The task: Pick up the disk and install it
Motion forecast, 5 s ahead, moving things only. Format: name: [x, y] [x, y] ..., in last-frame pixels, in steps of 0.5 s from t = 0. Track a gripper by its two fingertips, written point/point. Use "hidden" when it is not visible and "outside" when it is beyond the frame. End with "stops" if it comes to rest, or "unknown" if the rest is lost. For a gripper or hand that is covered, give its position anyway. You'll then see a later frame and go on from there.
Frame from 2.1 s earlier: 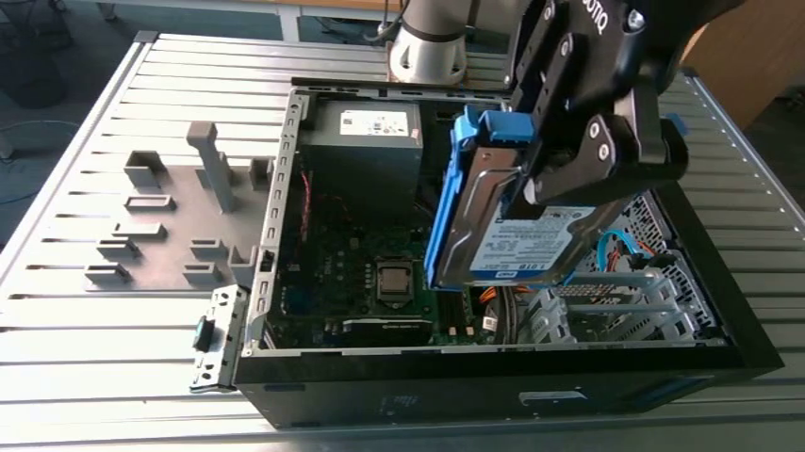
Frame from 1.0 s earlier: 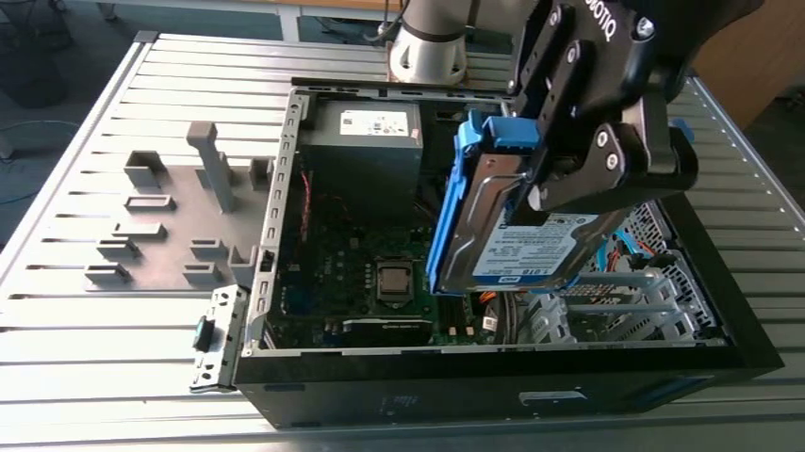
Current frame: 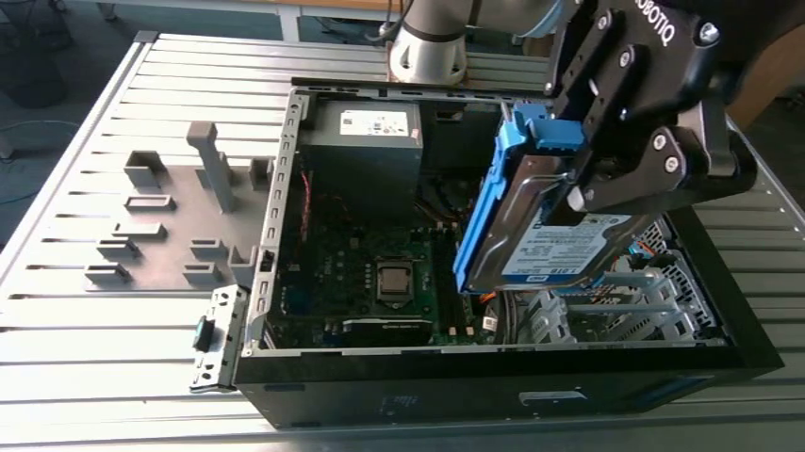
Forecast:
hard disk in blue caddy: [571, 212] [583, 213] [601, 216] [627, 222] [654, 229] [673, 232] [693, 235] [701, 233] [706, 229] stops
gripper: [549, 174]/[560, 211] [555, 170]/[566, 208] [574, 181]/[586, 220] [598, 190]/[612, 228] [630, 194]/[645, 233] [656, 201]/[673, 238] [675, 203]/[692, 240] [682, 201]/[700, 237] [683, 197]/[700, 231] [689, 195]/[706, 229] [690, 196]/[707, 230]

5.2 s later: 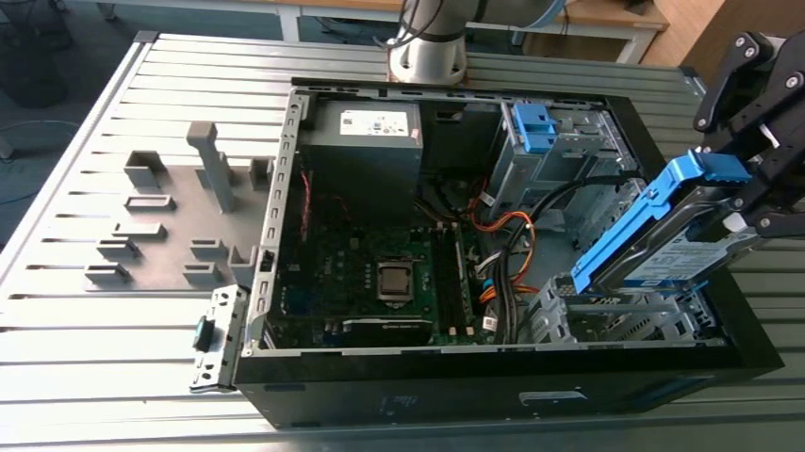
hard disk in blue caddy: [712, 226] [711, 227] [707, 231] [703, 235] [699, 238] [694, 239] [689, 240] [684, 242] [679, 248] [674, 253] [670, 258]
gripper: [690, 196]/[707, 230] [689, 196]/[706, 230] [685, 201]/[701, 234] [680, 206]/[695, 239] [676, 209]/[692, 242] [671, 209]/[687, 242] [666, 209]/[681, 241] [662, 214]/[676, 245] [655, 220]/[669, 252] [650, 226]/[663, 257] [646, 231]/[658, 262]

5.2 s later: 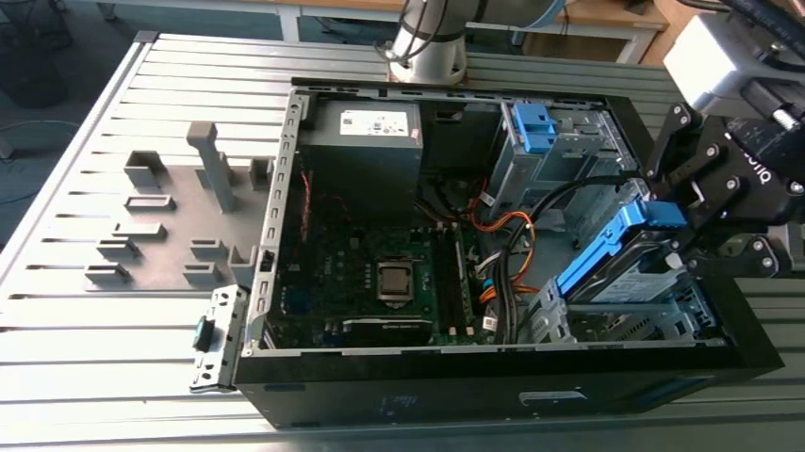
hard disk in blue caddy: [668, 260] [666, 262] [637, 280] [589, 310] stops
gripper: [644, 232]/[656, 263] [641, 236]/[653, 266] [641, 236]/[653, 267] [639, 228]/[656, 274] [640, 237]/[652, 266] [644, 247]/[648, 256] [646, 251]/[646, 252] [646, 251]/[646, 252] [654, 255]/[654, 255] [672, 259]/[672, 260] [689, 261]/[689, 261]

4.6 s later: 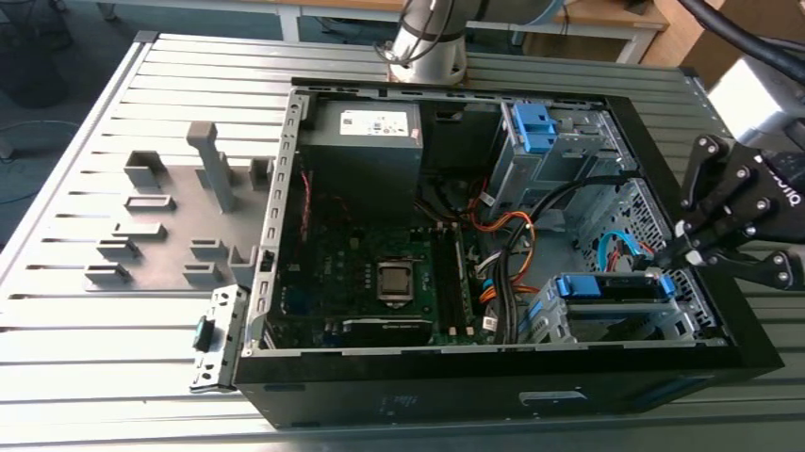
gripper: [675, 260]/[676, 261] [690, 259]/[691, 260] [691, 259]/[692, 259] [691, 259]/[692, 259] [692, 259]/[692, 259] [688, 252]/[695, 267] [685, 242]/[700, 276] [682, 240]/[700, 279] [670, 232]/[687, 269] [668, 233]/[684, 269] [663, 239]/[679, 274]

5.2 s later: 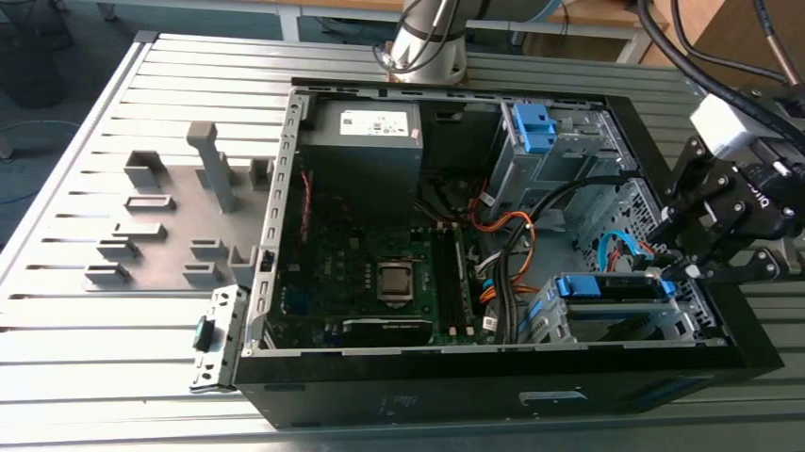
gripper: [662, 240]/[678, 275] [662, 240]/[678, 276] [664, 247]/[674, 270] [667, 255]/[670, 262] [667, 256]/[669, 262] [662, 256]/[665, 262] [654, 257]/[657, 263] [652, 261]/[654, 267] [652, 265]/[655, 272] stops

